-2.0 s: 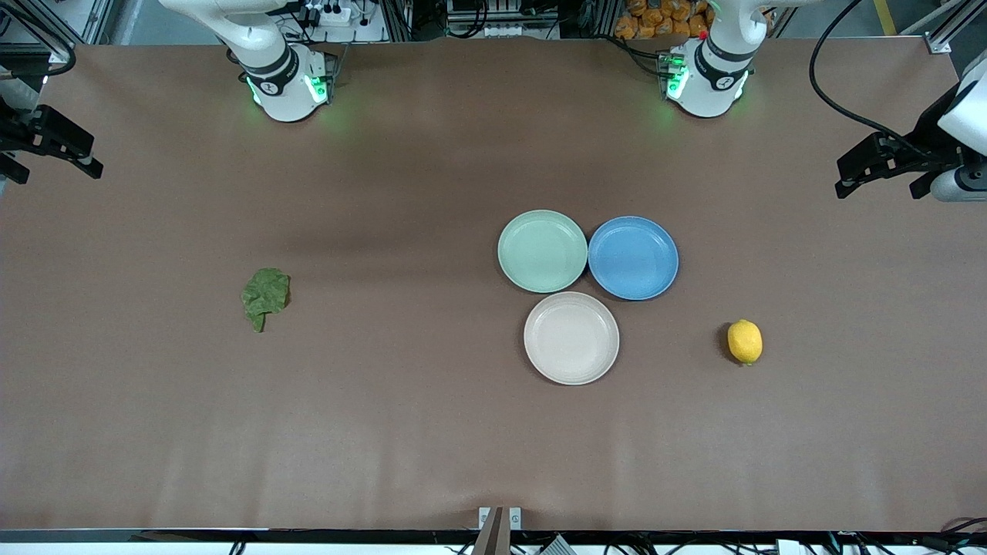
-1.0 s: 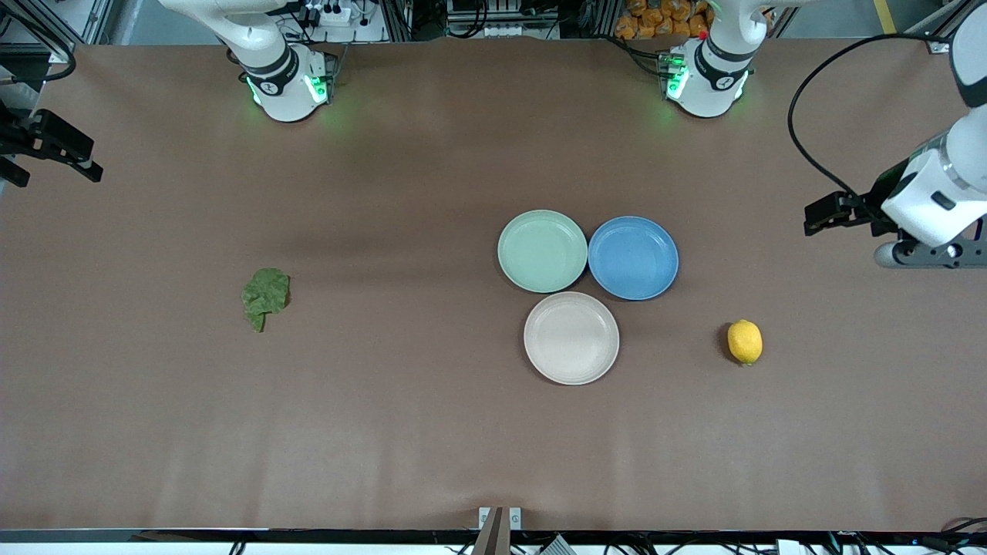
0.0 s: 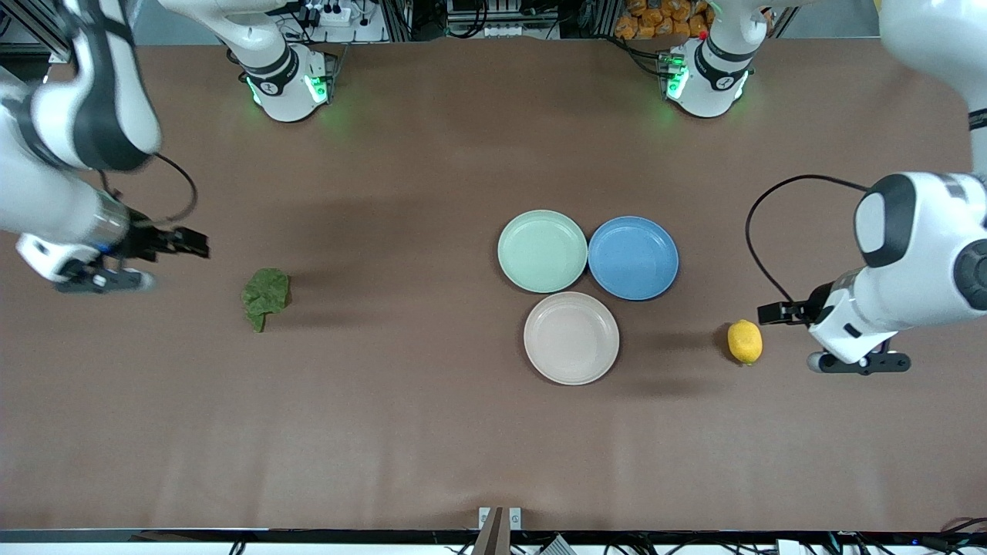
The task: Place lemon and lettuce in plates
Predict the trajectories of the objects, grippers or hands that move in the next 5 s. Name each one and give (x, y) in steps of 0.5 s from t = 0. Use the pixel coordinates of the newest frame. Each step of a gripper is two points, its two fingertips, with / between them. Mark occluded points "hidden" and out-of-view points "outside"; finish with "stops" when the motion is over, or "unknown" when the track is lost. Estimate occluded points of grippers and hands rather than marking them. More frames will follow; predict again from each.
green lettuce leaf: (265, 296) (265, 296) (266, 296) (267, 297) (297, 297) (393, 282) (488, 257) (531, 244) (549, 254) stops
yellow lemon: (745, 342) (745, 342) (745, 342) (745, 342) (745, 342) (743, 343) (738, 345) (719, 352) (669, 349) (612, 332) (588, 325)
robot's left gripper: (762, 321)/(811, 319) (736, 344)/(781, 342) (729, 345)/(773, 344) (725, 341)/(766, 341) (720, 342)/(762, 341) (722, 346)/(757, 346) (722, 351)/(751, 351) (705, 363)/(735, 361) (660, 361)/(688, 356) (594, 342)/(622, 333) (573, 335)/(605, 324)
robot's right gripper: (158, 257)/(206, 254) (218, 288)/(259, 286) (238, 296)/(276, 296) (252, 300)/(271, 299) (283, 302)/(285, 302) (407, 281)/(408, 282) (495, 256)/(496, 257) (541, 239)/(542, 239) (528, 248)/(552, 261) (421, 233)/(466, 248) (232, 206)/(288, 210)

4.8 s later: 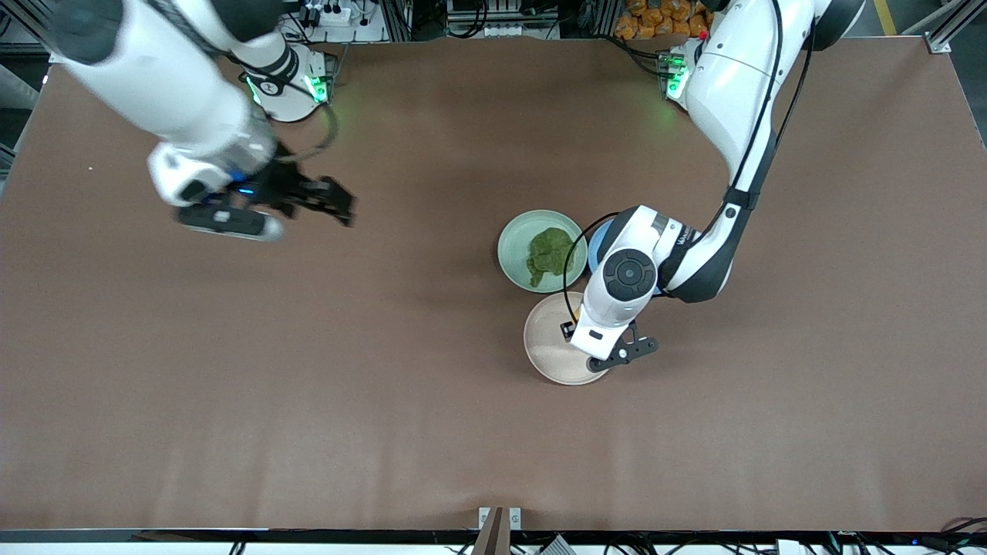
robot's left gripper: (575, 335)/(604, 325) (579, 342)/(618, 328) (657, 377)/(695, 356) (695, 375)/(727, 351) (696, 331)/(729, 311) (697, 315)/(733, 296) (718, 313)/(755, 296) (724, 280)/(764, 265) (736, 266)/(778, 251) (770, 292)/(819, 279) (773, 233)/(833, 226)
robot's right gripper: (296, 214)/(349, 221) (145, 196)/(202, 203) (68, 194)/(129, 197) (54, 183)/(119, 184) (55, 183)/(120, 183) (57, 183)/(122, 183) (74, 181)/(138, 180) (75, 179)/(139, 175) (67, 176)/(132, 170) (62, 174)/(129, 168) (55, 175)/(122, 170)

